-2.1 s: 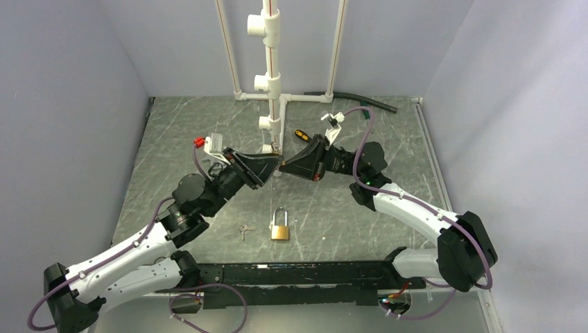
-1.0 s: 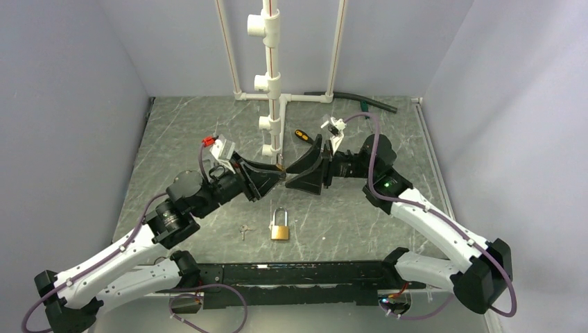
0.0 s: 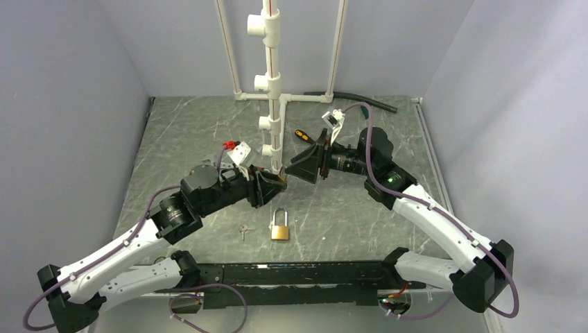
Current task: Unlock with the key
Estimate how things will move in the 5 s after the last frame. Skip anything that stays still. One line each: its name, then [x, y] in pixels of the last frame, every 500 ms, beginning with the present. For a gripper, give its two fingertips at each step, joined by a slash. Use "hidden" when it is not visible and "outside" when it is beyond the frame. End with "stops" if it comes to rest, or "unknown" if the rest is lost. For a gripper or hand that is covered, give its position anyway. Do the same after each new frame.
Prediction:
small brass padlock: [283, 177] [284, 178] [283, 178] [284, 183] [288, 193] [298, 184] [308, 182] [308, 181] [306, 180] [307, 182] [312, 187]
robot's left gripper: [280, 179]/[285, 185] [280, 178]/[286, 183] [279, 177]/[285, 182] [282, 185]/[287, 191] [285, 197]/[288, 208] [276, 181]/[290, 203] [274, 178]/[291, 192] [245, 178]/[269, 189] [217, 180]/[244, 189] stops
robot's right gripper: [286, 169]/[291, 160] [284, 167]/[288, 161] [281, 169]/[282, 167] [283, 176]/[284, 175] [289, 186]/[289, 185] [300, 175]/[301, 174] [311, 175]/[312, 174] [307, 174]/[308, 173] [306, 169]/[307, 170] [314, 173]/[315, 173] [316, 179]/[325, 180]

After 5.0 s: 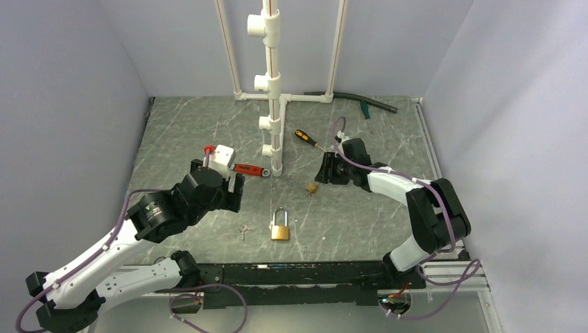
large brass padlock: [280, 226] [280, 226] [280, 226] [280, 226] [284, 227] [296, 225] [300, 213] [302, 212] [301, 212] [301, 212] [294, 212]
robot's left gripper: [214, 182]/[241, 191] [214, 182]/[242, 191] [195, 185]/[226, 189] [192, 185]/[223, 187] [192, 185]/[223, 188] [212, 186]/[240, 192] [260, 196]/[280, 207] [277, 190]/[293, 201] [286, 193]/[298, 200] [294, 198]/[300, 203] [294, 202]/[294, 202]
robot's right gripper: [316, 179]/[327, 180] [305, 180]/[327, 178] [283, 206]/[307, 202] [282, 214]/[298, 211] [287, 213]/[288, 213] [303, 209]/[304, 209] [308, 203]/[309, 203] [307, 203]/[308, 203] [306, 205]/[307, 205] [305, 205]/[306, 205] [295, 204]/[313, 198]

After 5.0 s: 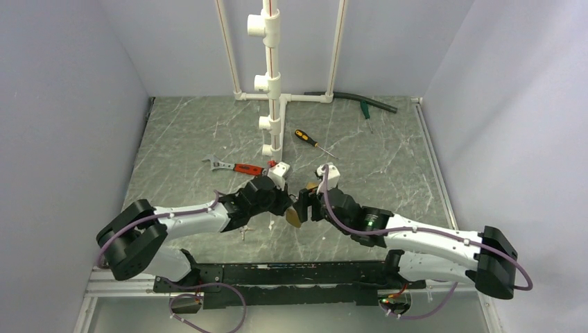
large brass padlock: [293, 212] [292, 205] [292, 201] [292, 199] [293, 197] [307, 192] [316, 193] [314, 201] [307, 205] stops
silver keys on a ring: [245, 231] [245, 231] [245, 231] [245, 231] [245, 231] [245, 231] [245, 231] [245, 231] [246, 230] [250, 228] [257, 223]
robot's left gripper: [292, 202]/[292, 202] [291, 191]/[291, 191] [290, 191]/[290, 191] [290, 189]/[290, 189] [289, 188]/[290, 189] [273, 185]/[290, 189] [235, 214]/[251, 212] [227, 226]/[237, 224] [237, 226]/[243, 225] [245, 222]/[245, 222] [253, 216]/[253, 216]
robot's right gripper: [294, 204]/[314, 197] [294, 216]/[305, 206] [292, 211]/[299, 206] [290, 210]/[295, 206] [292, 207]/[293, 206] [306, 203]/[309, 202] [315, 204]/[318, 203] [309, 211]/[312, 211] [304, 214]/[312, 214] [305, 216]/[317, 214] [296, 205]/[314, 201]

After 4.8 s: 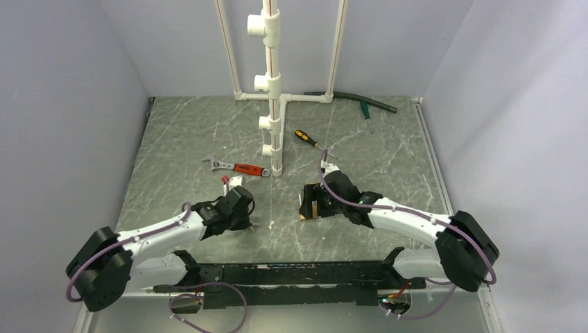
silver keys on a ring: [253, 227] [267, 214] [271, 213] [273, 211] [274, 213] [285, 216] [291, 219] [286, 221] stops
robot's left gripper: [247, 221]/[247, 221] [263, 209]/[263, 209] [269, 207]/[269, 207] [270, 205]/[270, 205] [270, 206]/[271, 206] [261, 207]/[274, 210] [273, 203]/[280, 210] [284, 213]/[285, 215] [284, 213]/[285, 216] [283, 216]/[283, 217] [285, 218]/[285, 218]
robot's right gripper: [300, 211]/[320, 208] [288, 201]/[297, 199] [276, 208]/[281, 207] [274, 210]/[276, 210] [276, 209]/[276, 209] [285, 204]/[285, 204] [289, 217]/[289, 216] [286, 219]/[286, 219] [286, 220]/[286, 220] [286, 221]/[286, 220] [284, 225]/[288, 215]

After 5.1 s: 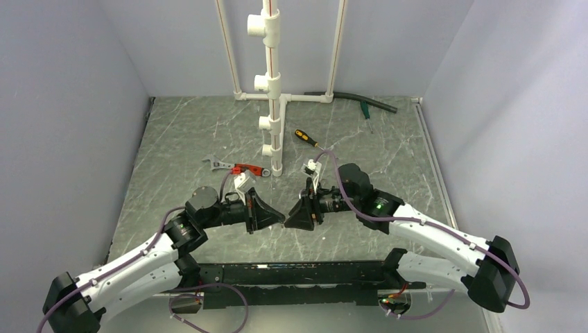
silver keys on a ring: [284, 224] [284, 222] [285, 221] [286, 220] [285, 220] [285, 221] [285, 221] [285, 221] [285, 221] [281, 220] [266, 210]
robot's left gripper: [284, 217]/[284, 217] [283, 214]/[283, 214] [276, 205]/[284, 221] [277, 209]/[283, 220] [284, 213]/[286, 222] [285, 217]/[286, 220] [284, 219]/[284, 219] [283, 216]/[284, 220] [283, 217]/[283, 218] [282, 217]/[282, 217] [268, 205]/[268, 205]
robot's right gripper: [285, 224]/[289, 214] [288, 218]/[289, 215] [288, 217]/[288, 216] [289, 218]/[289, 218] [288, 217]/[288, 217] [288, 217]/[288, 217] [288, 217]/[288, 217] [287, 216]/[287, 216] [286, 216]/[287, 215] [284, 219]/[289, 209] [292, 196]/[316, 187]

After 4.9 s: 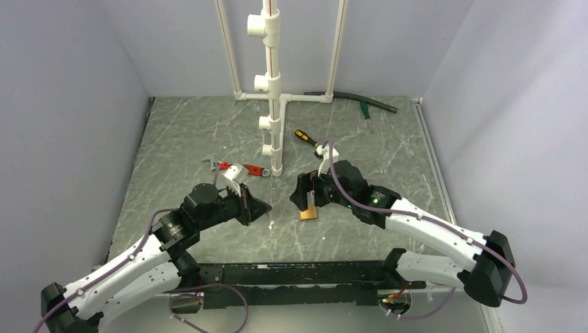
large brass padlock: [309, 206] [309, 206] [309, 206] [309, 206] [309, 206] [307, 206] [310, 204] hidden [334, 174] [331, 170] [323, 166]
silver keys on a ring: [269, 212] [241, 197] [226, 200] [224, 202] [223, 203] [223, 203] [224, 202] [232, 197] [264, 190] [286, 186] [298, 187]
robot's left gripper: [270, 206]/[270, 206] [242, 194]/[242, 194] [225, 201]/[225, 201] [223, 201]/[223, 201] [222, 201]/[222, 201] [222, 201]/[222, 201] [222, 201]/[222, 201] [229, 197]/[229, 197] [264, 189]/[264, 189] [286, 183]/[286, 183] [297, 183]/[297, 183]
robot's right gripper: [291, 197]/[314, 188] [296, 206]/[323, 203] [296, 211]/[322, 208] [297, 214]/[317, 211] [297, 215]/[316, 212] [300, 214]/[314, 212] [301, 208]/[316, 207] [313, 186]/[327, 192] [327, 175]/[335, 187] [324, 169]/[331, 181] [316, 163]/[323, 175]

